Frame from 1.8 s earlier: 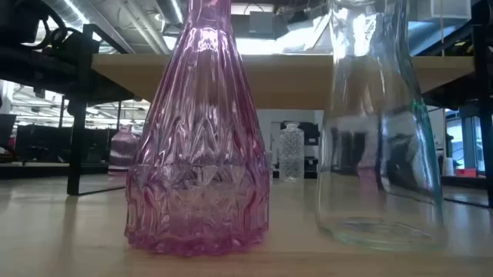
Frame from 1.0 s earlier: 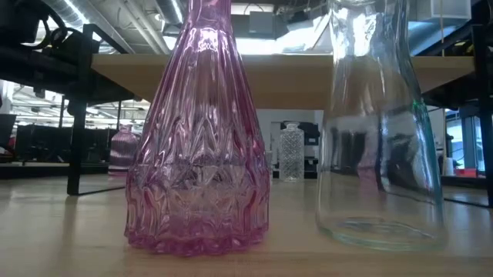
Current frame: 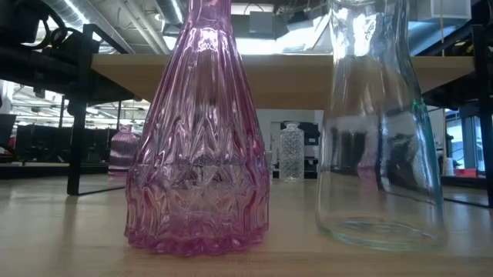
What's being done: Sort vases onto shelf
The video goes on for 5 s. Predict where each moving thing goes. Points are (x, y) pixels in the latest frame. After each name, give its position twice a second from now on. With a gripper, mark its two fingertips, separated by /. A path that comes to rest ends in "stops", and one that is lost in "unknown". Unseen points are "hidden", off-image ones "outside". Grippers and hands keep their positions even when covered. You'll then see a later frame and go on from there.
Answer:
right gripper: outside outside outside outside outside outside outside (370, 125)/(383, 125) (368, 129)/(383, 128) (366, 133)/(383, 133) (365, 134)/(380, 134)

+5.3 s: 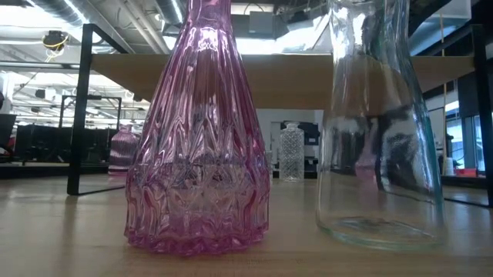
pink narrow-necked vase: (367, 158) (359, 143) hidden (367, 42) (363, 47) stops
right gripper: (364, 135)/(377, 135) (355, 115)/(368, 115) (357, 47)/(371, 47) (362, 19)/(375, 17) (357, 24)/(369, 24) outside outside outside outside outside outside

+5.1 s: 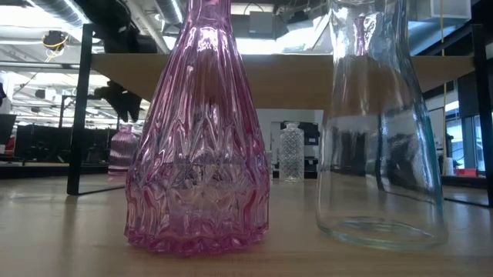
small pink ribbed bottle vase: (124, 153) (122, 152) (122, 152) (122, 152) (122, 142) (121, 132) (138, 80) (197, 31) (232, 26) (240, 37) (249, 36)
left gripper: (126, 122)/(135, 122) (121, 124)/(132, 123) (122, 123)/(135, 123) (117, 130)/(133, 130) (115, 120)/(130, 120) (114, 110)/(127, 110) (125, 62)/(137, 60) (183, 15)/(195, 13) (220, 7)/(232, 4) (226, 14)/(237, 9) (219, 18)/(235, 22)

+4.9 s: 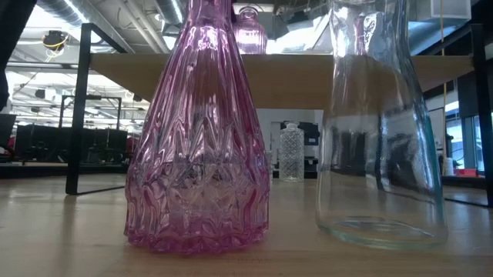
small pink ribbed bottle vase: (249, 36) (249, 36) (249, 36) (249, 36) (258, 33) (267, 29) (305, 15) (346, 16) (370, 23) (370, 29) (371, 32)
left gripper: (219, 18)/(235, 22) outside outside (151, 21)/(156, 5) (153, 22)/(158, 8) (155, 23)/(159, 11) (161, 20)/(167, 9) (167, 18)/(172, 8) (171, 18)/(177, 7) (174, 17)/(179, 6) (176, 16)/(181, 5)
right gripper: outside outside outside (236, 22)/(273, 29) (245, 14)/(274, 17) (255, 6)/(276, 5) outside outside outside outside outside

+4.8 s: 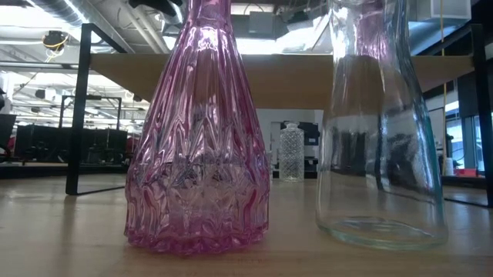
left gripper: (176, 16)/(181, 5) (176, 16)/(181, 5) (176, 16)/(181, 5) (176, 16)/(181, 5) (176, 16)/(181, 5) (179, 13)/(184, 3) (180, 12)/(185, 3) (182, 10)/(188, 2) (186, 10)/(192, 2) (191, 12)/(199, 4) (193, 12)/(200, 5)

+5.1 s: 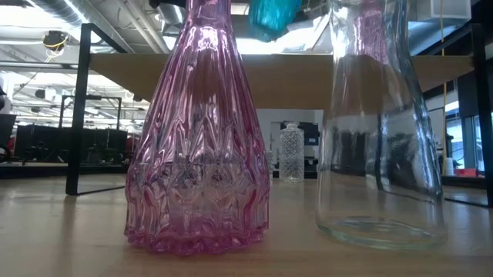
teal textured glass vase: (273, 11) (296, 35) (300, 35) (301, 36) (302, 38) (301, 39) (299, 41) stops
left gripper: (193, 12)/(200, 5) (193, 12)/(200, 5) (193, 12)/(200, 5) (193, 12)/(200, 5) (193, 12)/(200, 5) (193, 12)/(200, 5) (193, 12)/(200, 5) (193, 12)/(200, 5) (184, 21)/(193, 14) (176, 29)/(185, 23) (116, 25)/(125, 17)
right gripper: outside (282, 12)/(310, 14) (283, 12)/(313, 14) (283, 14)/(313, 15) (283, 15)/(312, 16) (285, 16)/(310, 18) (286, 18)/(307, 19) (288, 20)/(304, 20) outside outside outside

